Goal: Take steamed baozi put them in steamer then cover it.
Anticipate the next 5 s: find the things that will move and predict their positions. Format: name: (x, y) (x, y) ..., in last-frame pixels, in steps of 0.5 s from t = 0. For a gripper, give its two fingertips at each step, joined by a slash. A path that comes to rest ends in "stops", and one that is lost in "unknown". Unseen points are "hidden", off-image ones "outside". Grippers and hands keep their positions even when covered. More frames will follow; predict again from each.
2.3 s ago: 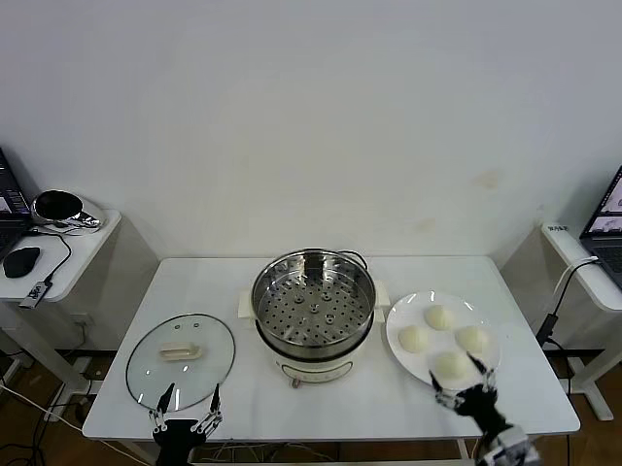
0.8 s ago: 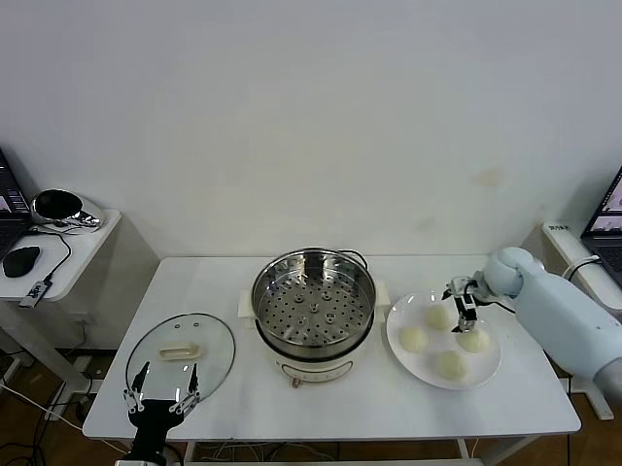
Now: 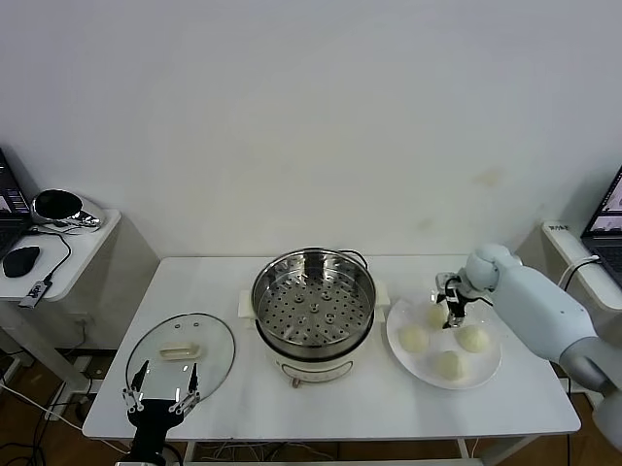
white baozi: (440, 317) (442, 309) (414, 296) (367, 279) (320, 262) (313, 276) stops
robot's left gripper: (149, 362)/(196, 365) (150, 360)/(197, 364) (154, 354)/(200, 358) (147, 350)/(195, 354) (137, 351)/(185, 354) (135, 348)/(184, 351) (134, 346)/(183, 349) (138, 340)/(187, 344) (140, 340)/(189, 344) (133, 344)/(182, 348) (131, 345)/(180, 349)
robot's right gripper: (443, 306)/(448, 328) (446, 300)/(451, 320) (424, 247)/(431, 269) (350, 236)/(364, 258) (310, 260)/(331, 275) (306, 274)/(329, 283) (301, 261)/(332, 275) (371, 248)/(393, 279) (439, 287)/(454, 322) (437, 311)/(448, 345) (416, 320)/(425, 352)

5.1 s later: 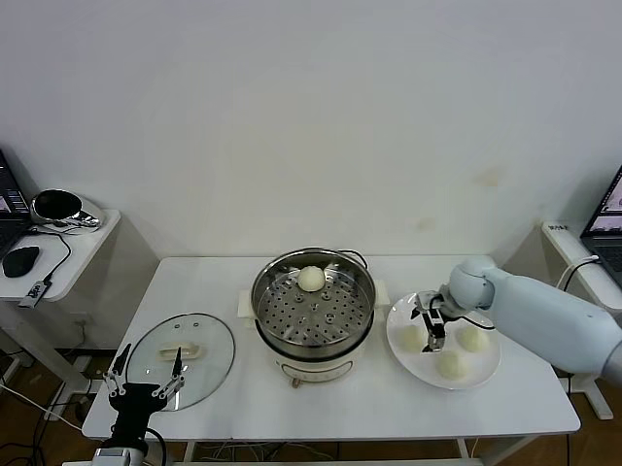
white baozi: (413, 339) (412, 315) (410, 292) (409, 268) (344, 279) (291, 289) (285, 296) (280, 302) stops
robot's left gripper: (131, 345)/(180, 349) (132, 345)/(181, 349) (135, 341)/(184, 346) (140, 334)/(188, 339) (135, 332)/(184, 336) (135, 332)/(183, 336) (136, 332)/(185, 336) (141, 331)/(189, 336) (145, 336)/(193, 341) (139, 340)/(188, 344) (137, 342)/(186, 346)
robot's right gripper: (413, 320)/(422, 352) (413, 327)/(419, 350) (427, 308)/(433, 330) (395, 252)/(402, 277) (322, 262)/(326, 286) (289, 287)/(289, 310) (286, 282)/(285, 314) (362, 260)/(369, 295) (456, 299)/(471, 336) (464, 338)/(480, 374) (454, 346)/(466, 380)

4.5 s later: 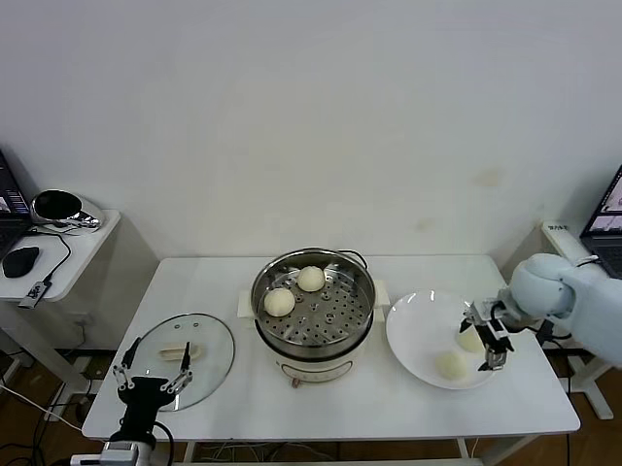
white baozi: (451, 365) (451, 365) (452, 363) (454, 346) (436, 292) (372, 265) (339, 296) (306, 328) stops
robot's left gripper: (139, 340)/(188, 344) (137, 342)/(186, 346) (137, 342)/(185, 346) (138, 339)/(186, 344) (140, 334)/(189, 340) (134, 332)/(183, 337) (128, 330)/(179, 334) (130, 330)/(180, 334) (133, 330)/(183, 334) (139, 322)/(189, 328) (148, 323)/(197, 330)
robot's right gripper: (464, 338)/(480, 374) (454, 346)/(466, 380) (450, 349)/(460, 379) (456, 338)/(464, 362) (434, 262)/(442, 287) (344, 260)/(360, 283) (296, 303)/(320, 318) (297, 324)/(323, 334) (295, 309)/(331, 323) (364, 266)/(390, 296) (454, 283)/(466, 319)

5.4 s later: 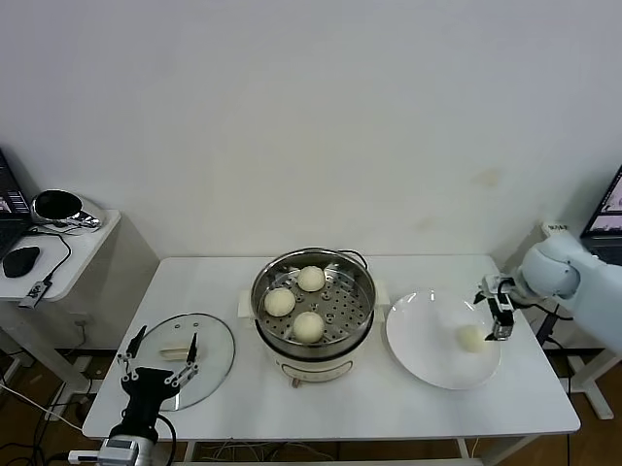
white baozi: (472, 339) (472, 339) (472, 338) (476, 325) (440, 295) (380, 268) (343, 287) (338, 300) stops
robot's left gripper: (146, 328)/(195, 335) (142, 332)/(191, 339) (141, 332)/(190, 339) (141, 331)/(190, 338) (146, 325)/(195, 332) (142, 326)/(192, 332) (141, 325)/(191, 331) (140, 324)/(190, 330) (141, 324)/(191, 330) (144, 329)/(193, 334) (143, 344)/(191, 351)
robot's right gripper: (480, 307)/(489, 341) (475, 318)/(481, 350) (472, 324)/(477, 352) (480, 321)/(484, 344) (449, 271)/(453, 297) (375, 255)/(377, 282) (343, 279)/(345, 304) (341, 287)/(342, 313) (352, 268)/(354, 303) (359, 239)/(347, 277) (402, 221)/(366, 247)

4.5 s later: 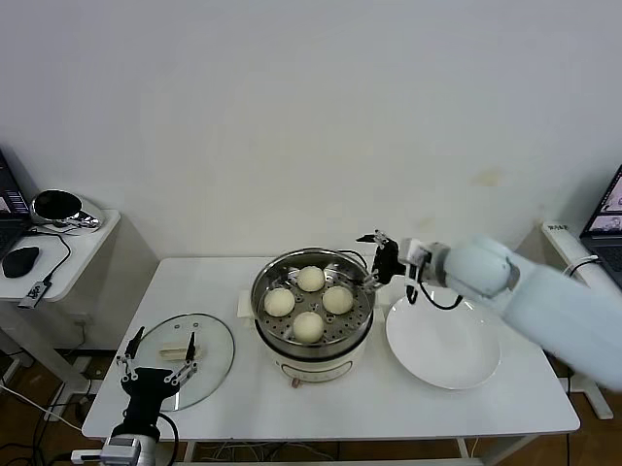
glass lid with cream handle: (181, 362) (181, 362) (181, 362) (181, 362) (181, 362) (181, 362) (175, 357) (154, 340) (149, 311) (195, 293) (256, 285)
robot's left gripper: (144, 329)/(193, 334) (143, 344)/(191, 351) (142, 342)/(172, 363) (160, 343)/(169, 367) (170, 325)/(175, 349) (174, 316)/(179, 338) (172, 321)/(174, 329) (156, 310)/(157, 313) (125, 268)/(126, 270) (186, 249)/(188, 252) (249, 245)/(250, 248)
robot's right gripper: (359, 239)/(347, 277) (402, 221)/(366, 247) (550, 280)/(501, 284) (588, 312)/(535, 310) (605, 327)/(550, 322) (607, 330)/(551, 326) (603, 330)/(548, 326) (593, 327)/(539, 325) (580, 327)/(526, 327) (561, 333)/(510, 332) (544, 335)/(494, 334)

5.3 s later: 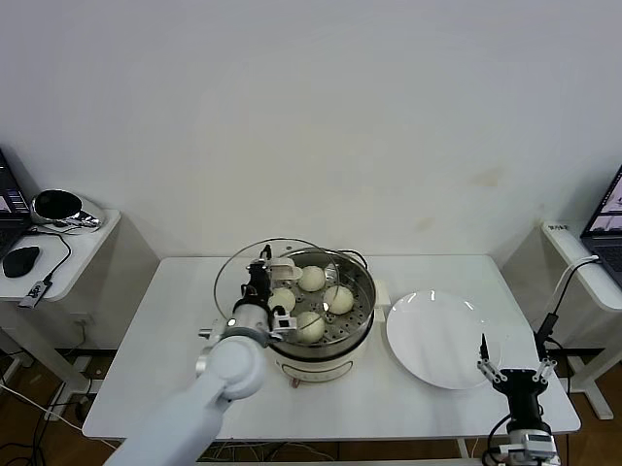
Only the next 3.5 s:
glass lid with cream handle: (276, 287) (302, 294) (313, 297) stops
robot's left gripper: (269, 246)/(270, 249) (296, 251)/(297, 254) (309, 256)/(309, 259) (310, 258)/(311, 261) (309, 252)/(310, 265) (290, 261)/(303, 290) (216, 308)/(259, 327) (178, 374)/(224, 378)
robot's right gripper: (539, 336)/(491, 336) (537, 337)/(489, 338) (534, 339)/(487, 339) (533, 339)/(486, 340) (530, 340)/(483, 341) (536, 344)/(488, 345) (512, 346)/(467, 351) (480, 366)/(438, 374)

